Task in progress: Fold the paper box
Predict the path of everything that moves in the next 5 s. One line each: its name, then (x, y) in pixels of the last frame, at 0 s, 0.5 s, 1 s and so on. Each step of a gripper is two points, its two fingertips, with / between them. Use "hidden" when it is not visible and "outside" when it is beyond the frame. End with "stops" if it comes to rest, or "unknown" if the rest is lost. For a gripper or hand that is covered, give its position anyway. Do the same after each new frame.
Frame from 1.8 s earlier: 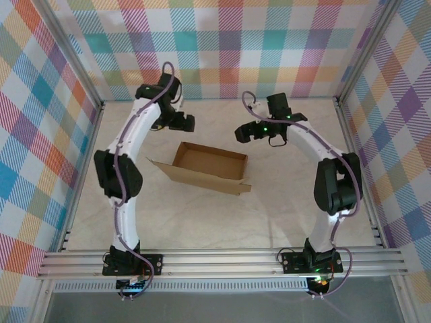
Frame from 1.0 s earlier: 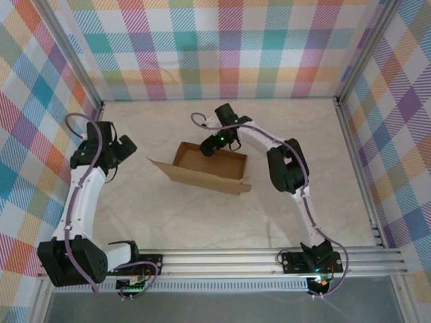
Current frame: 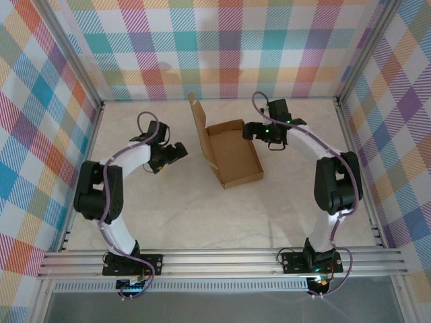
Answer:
brown cardboard box: (226, 149) (227, 142) (229, 135) (229, 135) (228, 134) (232, 129) (232, 129) (232, 129) (231, 129) stops
robot's left gripper: (164, 166)/(183, 155) (194, 145)/(211, 136) (182, 136)/(201, 127) (164, 168)/(184, 157) (173, 178)/(192, 168) (180, 163)/(199, 155) (183, 155)/(201, 149) (184, 158)/(202, 153) stops
robot's right gripper: (247, 134)/(266, 136) (268, 163)/(282, 168) (251, 171)/(266, 175) (262, 131)/(273, 129) (265, 138)/(269, 138) (266, 158)/(273, 158) (262, 141)/(271, 140) (261, 143)/(268, 142) (259, 147)/(265, 146) stops

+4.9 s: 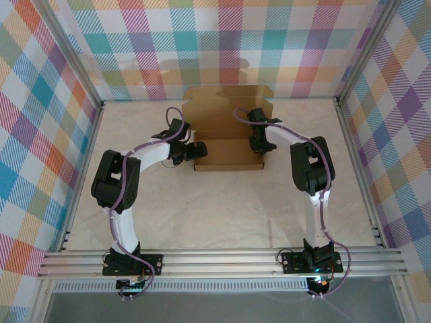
brown cardboard box: (228, 129) (225, 127) (225, 127) (224, 127) (225, 126) (227, 131) (229, 137) (231, 141) (230, 140) (227, 139) (225, 138)
robot's left gripper: (186, 159)/(204, 154) (185, 158)/(203, 154) (188, 156)/(204, 153) (189, 156)/(204, 152) (189, 156)/(205, 153) (186, 160)/(203, 156) (169, 141)/(191, 138) (178, 145)/(195, 143) (193, 167)/(200, 167) (193, 166)/(193, 166) (189, 165)/(193, 166)
robot's right gripper: (260, 149)/(265, 148) (251, 141)/(270, 140) (253, 153)/(265, 155) (252, 161)/(258, 162) (254, 161)/(258, 161) (260, 167)/(261, 167) (259, 171)/(269, 170) (253, 161)/(270, 160) stops

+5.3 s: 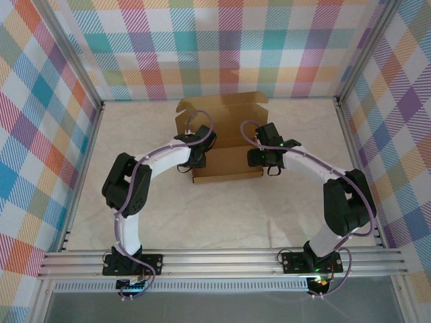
brown cardboard box: (224, 138) (224, 138) (225, 139) (226, 142) (227, 144) (227, 144) (227, 144) (226, 145) (225, 147) stops
robot's left gripper: (186, 161)/(196, 162) (174, 152)/(193, 150) (190, 167)/(198, 165) (192, 176)/(203, 174) (170, 132)/(195, 133) (159, 110)/(181, 117) (167, 111)/(184, 121) (168, 114)/(185, 124) (168, 114)/(184, 125) (170, 118)/(177, 127) (177, 129)/(177, 129)
robot's right gripper: (253, 159)/(270, 158) (256, 158)/(272, 158) (258, 166)/(264, 166) (257, 175)/(268, 176) (263, 142)/(280, 137) (269, 114)/(281, 103) (266, 117)/(270, 112) (264, 121)/(266, 118) (265, 121)/(265, 121) (263, 125)/(263, 125) (261, 125)/(262, 124)

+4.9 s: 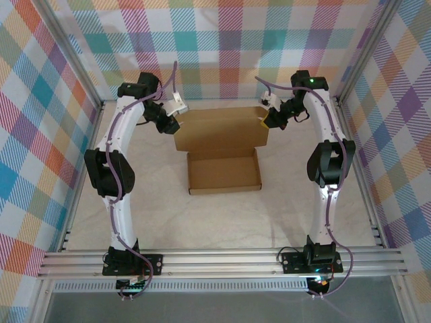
brown cardboard box: (223, 149) (222, 142) (222, 135) (228, 131) (229, 135) (234, 144) (237, 151) (240, 152) (244, 152) stops
robot's left gripper: (176, 127)/(178, 130) (180, 126)/(180, 126) (184, 111)/(184, 111) (194, 111)/(194, 111) (197, 117)/(197, 117) (203, 126)/(203, 126) (202, 138)/(202, 138) (204, 150)/(204, 150) (209, 151)/(209, 151) (207, 152)/(215, 154) (190, 158)/(213, 164)
robot's right gripper: (262, 125)/(262, 125) (261, 122)/(261, 121) (259, 116)/(259, 115) (264, 110)/(264, 110) (265, 120)/(265, 120) (271, 129)/(271, 130) (269, 140)/(269, 140) (261, 151)/(273, 153) (267, 153)/(289, 153) (258, 132)/(280, 134) (253, 149)/(272, 151)

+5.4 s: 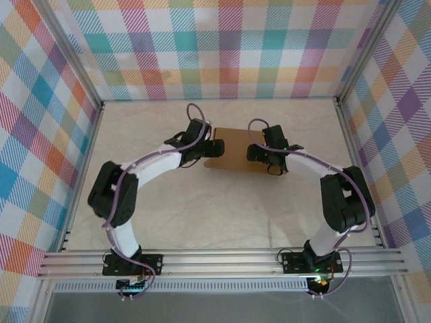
brown cardboard box: (244, 150) (244, 149) (244, 149) (244, 147) (244, 144) (243, 143) (241, 139) stops
robot's left gripper: (200, 146)/(219, 146) (207, 153)/(213, 151) (208, 152)/(213, 151) (208, 151)/(212, 148) (207, 148)/(210, 146) (207, 148)/(210, 146) (205, 148)/(209, 145) (196, 152)/(205, 147) (193, 142)/(208, 148) (199, 143)/(211, 159) (199, 140)/(207, 153)
robot's right gripper: (252, 153)/(271, 155) (267, 143)/(283, 151) (269, 148)/(280, 160) (270, 150)/(280, 163) (269, 146)/(276, 160) (269, 146)/(274, 159) (268, 143)/(272, 153) (268, 144)/(271, 152) (272, 142)/(274, 150) (273, 140)/(275, 148) (271, 144)/(273, 153)

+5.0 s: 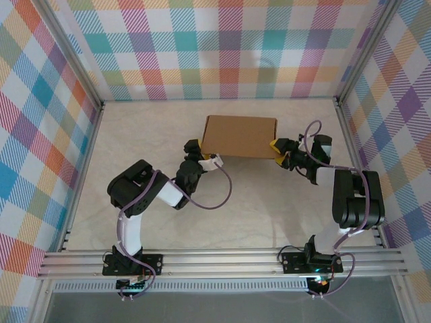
brown cardboard box: (240, 137) (240, 137) (241, 137) (241, 140) (246, 145) (247, 152) (236, 164) (229, 174) stops
robot's left gripper: (199, 140)/(207, 153) (201, 140)/(206, 150) (202, 142)/(206, 150) (204, 146)/(207, 154) (207, 146)/(210, 156) (205, 149)/(208, 160) (191, 163)/(193, 173) (187, 168)/(189, 178) stops
robot's right gripper: (271, 144)/(273, 153) (271, 144)/(272, 153) (271, 144)/(272, 153) (271, 142)/(273, 156) (287, 134)/(299, 147) (292, 136)/(310, 144) (284, 140)/(302, 137) (274, 155)/(284, 142) (272, 163)/(277, 157) stops

